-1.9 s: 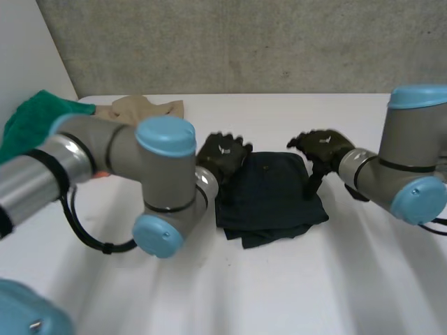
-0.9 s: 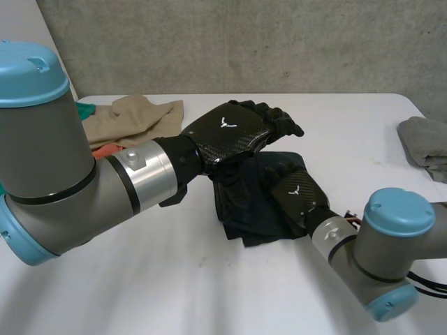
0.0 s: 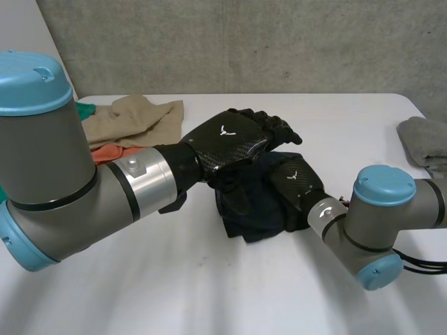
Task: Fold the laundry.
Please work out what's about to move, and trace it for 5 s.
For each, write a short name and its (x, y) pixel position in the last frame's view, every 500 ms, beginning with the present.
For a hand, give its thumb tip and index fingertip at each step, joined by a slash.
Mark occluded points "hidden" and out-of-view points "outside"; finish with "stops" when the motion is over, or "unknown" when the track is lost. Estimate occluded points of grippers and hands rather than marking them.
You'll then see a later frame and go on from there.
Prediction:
dark navy shorts: (261, 195) (257, 186) (258, 182) (335, 82) (392, 115) (425, 136) stops
tan shorts: (126, 125) (126, 125) (126, 125) (126, 125) (126, 125) (126, 125) (126, 125) (126, 125) (121, 119) (221, 157) (240, 172)
green towel: (36, 149) (36, 149) (36, 149) (36, 149) (36, 149) (36, 149) (36, 149) (36, 149) (30, 135) (157, 188) (179, 209)
orange towel: (87, 152) (87, 152) (87, 152) (87, 152) (87, 152) (87, 152) hidden (87, 152) (85, 150) (86, 143) (87, 142)
left robot hand: (246, 211)/(300, 142) (239, 211)/(293, 140) (236, 208)/(294, 137) (235, 200)/(291, 124) (228, 202)/(281, 126) (230, 195)/(281, 119) (233, 187)/(286, 107) (82, 117)/(87, 57) (63, 98)/(67, 65) (186, 146)/(201, 112) (186, 195)/(205, 142)
right robot hand: (289, 228)/(267, 178) (285, 209)/(265, 171) (284, 202)/(267, 172) (353, 94)/(341, 53) outside outside outside (303, 155)/(283, 90) (313, 198)/(291, 136) (334, 193)/(316, 130) (321, 198)/(302, 136)

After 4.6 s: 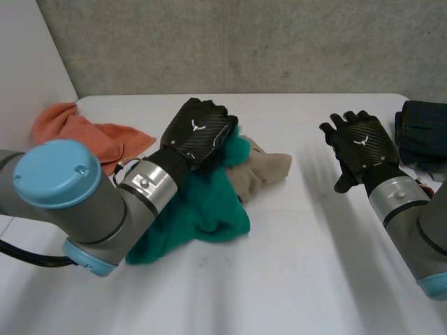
tan shorts: (246, 167) (238, 173) (226, 161) (241, 174) (257, 188) (272, 201) (263, 193) (235, 168) (158, 129) (248, 212) (248, 212)
green towel: (189, 202) (176, 211) (164, 191) (136, 183) (107, 175) (79, 167) stops
left robot hand: (218, 159)/(235, 123) (178, 204)/(198, 147) (143, 143)/(154, 105) (174, 177)/(190, 126) (205, 211)/(226, 148) (235, 246)/(261, 170) (230, 209)/(245, 158) (175, 156)/(183, 120) (165, 33)/(170, 7) (305, 185)/(347, 104) (172, 288)/(200, 232)
right robot hand: (339, 189)/(322, 126) (317, 200)/(298, 138) (275, 168)/(263, 140) (296, 175)/(282, 144) (317, 182)/(301, 148) (337, 189)/(320, 152) (325, 192)/(306, 131) (349, 190)/(333, 123) (369, 183)/(358, 118) (374, 176)/(364, 110) (383, 219)/(365, 190)

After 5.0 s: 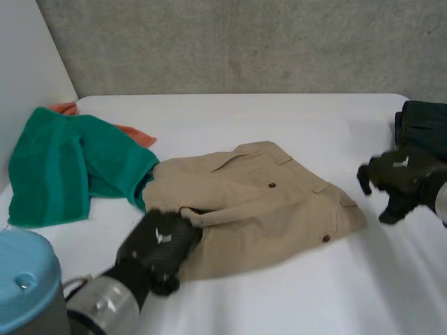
tan shorts: (248, 212) (239, 198) (235, 176) (238, 173) (229, 172) (229, 177) (240, 191) (251, 204) (255, 210) (256, 203) (256, 200)
left robot hand: (172, 288)/(200, 232) (177, 263)/(197, 213) (171, 200)/(185, 157) (168, 162)/(180, 122) (162, 154)/(175, 113) (160, 148)/(174, 104) (164, 145)/(179, 94) (168, 142)/(184, 83) (189, 307)/(210, 253) (191, 290)/(209, 235) (195, 269)/(211, 225)
right robot hand: (383, 219)/(365, 190) (333, 225)/(310, 186) (318, 187)/(298, 154) (315, 189)/(298, 134) (320, 175)/(308, 140) (326, 166)/(315, 138) (333, 165)/(316, 124) (340, 164)/(317, 110) (375, 246)/(337, 204) (353, 238)/(333, 213) (348, 234)/(333, 213)

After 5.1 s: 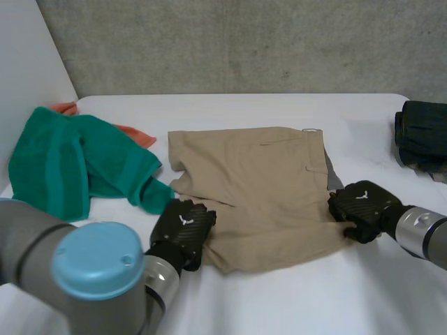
tan shorts: (256, 200) (270, 226) (274, 183) (268, 177) (267, 177) (266, 174) (266, 174) (274, 177) (289, 187) (266, 195) (267, 196)
left robot hand: (196, 265)/(212, 223) (166, 311)/(191, 269) (195, 172)/(205, 141) (192, 135)/(206, 84) (199, 150)/(218, 103) (185, 120)/(200, 70) (186, 171)/(200, 112) (184, 177)/(197, 115) (177, 177)/(190, 110) (190, 122)/(198, 50) (247, 204)/(258, 151)
right robot hand: (348, 233)/(333, 213) (379, 265)/(363, 244) (345, 171)/(331, 148) (334, 148)/(323, 101) (326, 154)/(316, 104) (325, 125)/(316, 73) (364, 199)/(350, 154) (376, 183)/(372, 164) (334, 150)/(312, 122) (252, 177)/(226, 111) (294, 193)/(276, 144)

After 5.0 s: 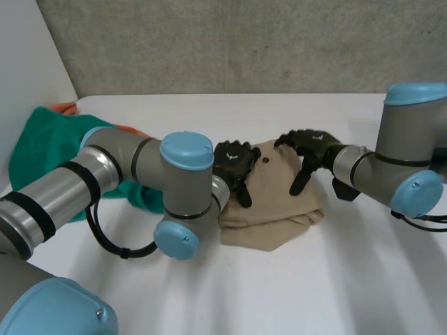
dark navy shorts: (425, 136) (425, 136) (425, 136) (425, 136) (425, 136) (425, 138) (424, 142) (423, 146) stops
tan shorts: (267, 196) (267, 198) (267, 198) (258, 192) (280, 153) (336, 106) (379, 119) (423, 132) stops
green towel: (79, 167) (79, 167) (79, 167) (79, 167) (79, 167) (79, 167) (79, 167) (79, 167) (79, 167) (96, 163) (179, 143)
orange towel: (83, 143) hidden (83, 143) (83, 143) (83, 143) (83, 143) (83, 143) (83, 143) (83, 143) (90, 142) (123, 136)
left robot hand: (247, 204)/(258, 151) (231, 184)/(253, 125) (235, 207)/(290, 138) (237, 206)/(291, 137) (233, 200)/(288, 127) (228, 190)/(284, 113) (231, 188)/(286, 110) (233, 186)/(288, 107) (213, 177)/(263, 99) (102, 144)/(117, 94) (185, 136)/(200, 98)
right robot hand: (294, 193)/(276, 144) (304, 186)/(281, 134) (296, 251)/(262, 193) (282, 223)/(257, 172) (301, 157)/(282, 124) (337, 91)/(321, 59) outside outside outside (328, 189)/(304, 129) (349, 202)/(327, 142)

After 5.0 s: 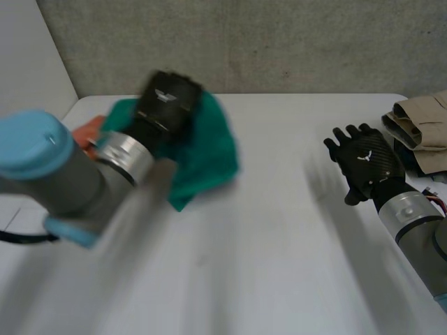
green towel: (179, 143) (270, 218) (270, 218) (289, 213) (307, 207) (314, 206) (304, 211) (266, 224) (266, 225) (265, 225) (260, 225)
orange towel: (123, 136) (183, 181) (183, 181) (182, 171) (182, 161) (122, 154) (101, 153) stops
left robot hand: (185, 136)/(200, 98) (201, 188)/(229, 119) (159, 225)/(187, 174) (141, 182)/(159, 141) (124, 138)/(131, 107) (82, 97)/(76, 35) (174, 182)/(191, 117) (151, 163)/(154, 88) (214, 221)/(235, 152) (231, 221)/(244, 174) (213, 194)/(226, 159)
right robot hand: (349, 202)/(327, 142) (344, 204)/(326, 144) (293, 276)/(255, 213) (330, 235)/(303, 184) (367, 194)/(350, 155) (383, 182)/(368, 146) (345, 203)/(323, 161) (240, 260)/(199, 194) (357, 207)/(331, 139) (348, 241)/(322, 185) (338, 243)/(321, 209)

